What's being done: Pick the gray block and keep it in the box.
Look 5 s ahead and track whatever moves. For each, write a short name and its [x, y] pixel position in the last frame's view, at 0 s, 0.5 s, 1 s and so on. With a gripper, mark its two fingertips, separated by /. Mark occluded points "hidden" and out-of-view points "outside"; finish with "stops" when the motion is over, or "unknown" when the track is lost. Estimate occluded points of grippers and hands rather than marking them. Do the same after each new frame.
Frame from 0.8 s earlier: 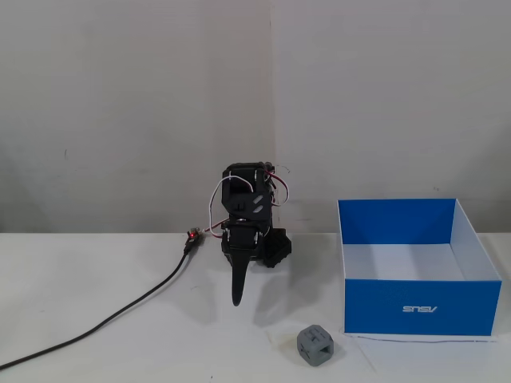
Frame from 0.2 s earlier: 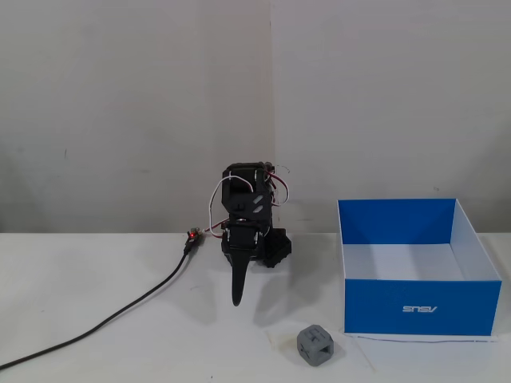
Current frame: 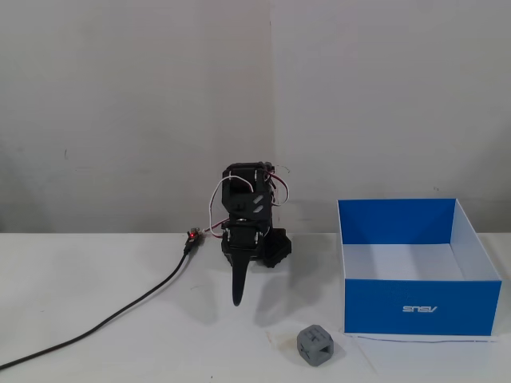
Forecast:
gray block: [315, 346] [315, 346] [315, 346] [315, 346] [315, 346] [315, 345] [320, 335] [349, 292] [382, 234] [392, 233] [388, 251]
gripper: [241, 308]/[241, 308] [244, 306]/[244, 306] [267, 300]/[267, 300] [288, 309]/[295, 313] [303, 330]/[318, 343] [311, 335]/[329, 350] [310, 342]/[322, 354] [332, 312]/[347, 321] [380, 227]/[399, 226] [389, 225]/[421, 220] [357, 247]/[357, 247]

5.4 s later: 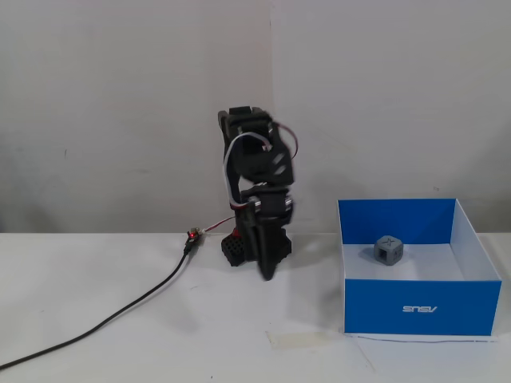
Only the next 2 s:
gripper: [272, 282]/[272, 282] [247, 301]/[247, 301] [248, 308]/[248, 308] stops

